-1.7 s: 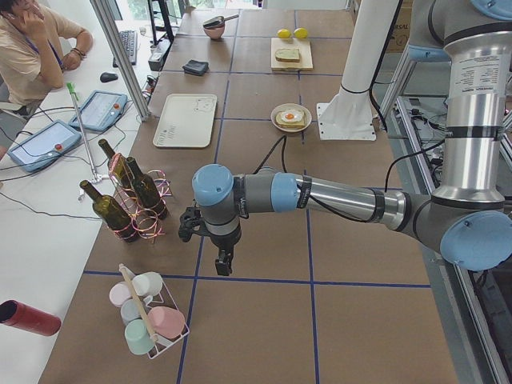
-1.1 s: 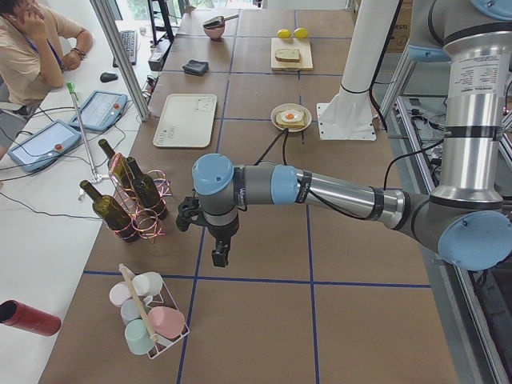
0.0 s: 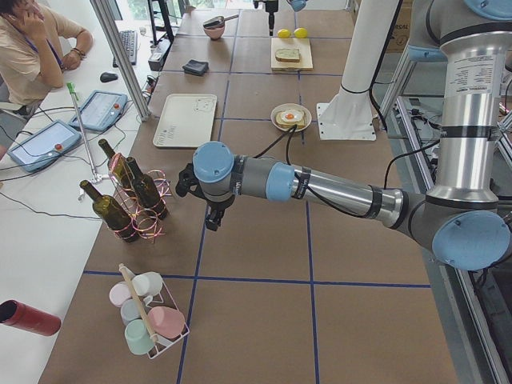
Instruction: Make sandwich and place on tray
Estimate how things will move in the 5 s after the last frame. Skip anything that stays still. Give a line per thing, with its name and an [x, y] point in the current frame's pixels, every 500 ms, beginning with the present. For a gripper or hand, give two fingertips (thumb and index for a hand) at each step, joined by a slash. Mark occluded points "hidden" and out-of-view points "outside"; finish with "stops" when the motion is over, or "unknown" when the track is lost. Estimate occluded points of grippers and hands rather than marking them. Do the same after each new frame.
plain bread slice: [287, 54] [287, 54] [287, 54] [287, 55] [286, 56] [286, 57] [283, 61] [281, 75] [287, 101] [289, 113] hidden
robot's left gripper: [217, 223]/[229, 197] [217, 220]/[230, 194] [217, 218]/[230, 193] [217, 218]/[230, 193] [218, 220]/[230, 194] [218, 220]/[230, 195] [218, 220]/[230, 194] [218, 218]/[230, 193] [217, 217]/[230, 192] [216, 216]/[229, 191] [222, 196]/[232, 172]
robot's right gripper: [273, 39]/[273, 35] [283, 48]/[283, 44] [286, 53]/[287, 50] [287, 53]/[287, 52] [287, 53]/[287, 52] [287, 52]/[287, 52] [281, 55]/[282, 55] [281, 72]/[281, 72] [287, 100]/[287, 100] [287, 108]/[287, 108] [282, 98]/[283, 99]

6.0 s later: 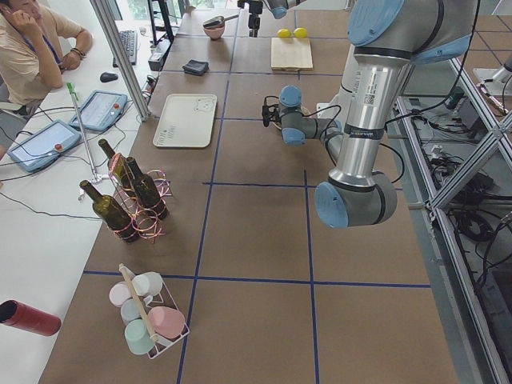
plain bread slice: hidden hidden hidden [289, 114] [288, 114] [286, 111] [284, 104] [261, 98] [232, 98] [213, 103] [193, 108]
round white plate: [291, 118] [291, 118] [291, 118] [291, 118] [291, 118] [289, 114] [286, 108] [264, 101] [236, 101] [216, 107] [197, 113]
bread slice with fried egg: hidden hidden hidden [291, 118] [291, 118] [289, 115] [286, 108] [264, 102] [236, 102] [217, 108] [197, 115]
robot's left gripper: [283, 137]/[282, 120] [290, 134]/[288, 121] [290, 134]/[290, 126] [292, 135]/[292, 128] [296, 137]/[295, 130] [297, 133]/[297, 131] [293, 120]/[293, 119] [266, 113]/[266, 112] [234, 115]/[233, 114] [206, 119]/[206, 119] [199, 123]/[199, 123]

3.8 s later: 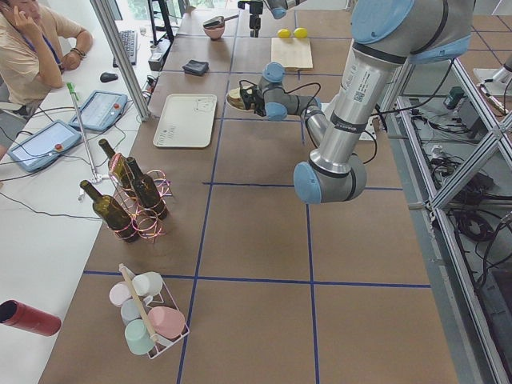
plain bread slice: [242, 95] [222, 100] [202, 106] [182, 111] stops
round white plate: [245, 98] [225, 104] [206, 110] [186, 116] stops
bread slice with fried egg: [245, 99] [226, 105] [206, 112] [187, 118] stops
hand on the left: [14, 17]/[17, 7] [13, 18]/[15, 9] [12, 19]/[14, 11] [10, 20]/[13, 13] [14, 20]/[18, 12] [18, 21]/[23, 12] [21, 21]/[28, 11] stops
robot's left gripper: [248, 113]/[248, 112] [217, 117]/[217, 116] [200, 122]/[200, 121] [200, 124]/[199, 123] [202, 126]/[198, 121] [205, 133]/[202, 128] [203, 162]/[203, 156] [196, 199]/[199, 192] [207, 224]/[213, 215] [217, 241]/[228, 217] [231, 257]/[240, 230]
robot's right gripper: [253, 39]/[257, 39] [252, 38]/[256, 39] [252, 37]/[255, 38] [252, 37]/[255, 38] [253, 36]/[256, 37] [248, 30]/[252, 31] [244, 22]/[246, 20] [243, 12]/[243, 7] [246, 7]/[246, 2] [250, 6]/[250, 1] [254, 8]/[253, 2]

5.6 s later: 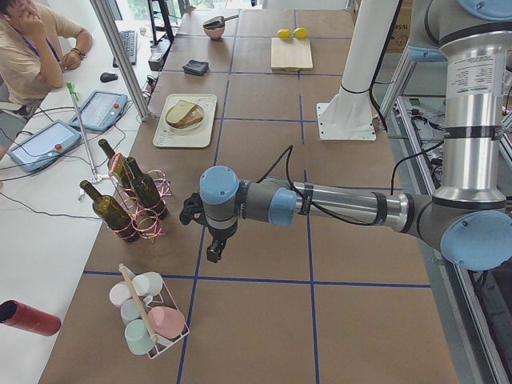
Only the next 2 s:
robot's left gripper: [218, 257]/[231, 232] [220, 262]/[232, 236] [224, 281]/[234, 254] stops

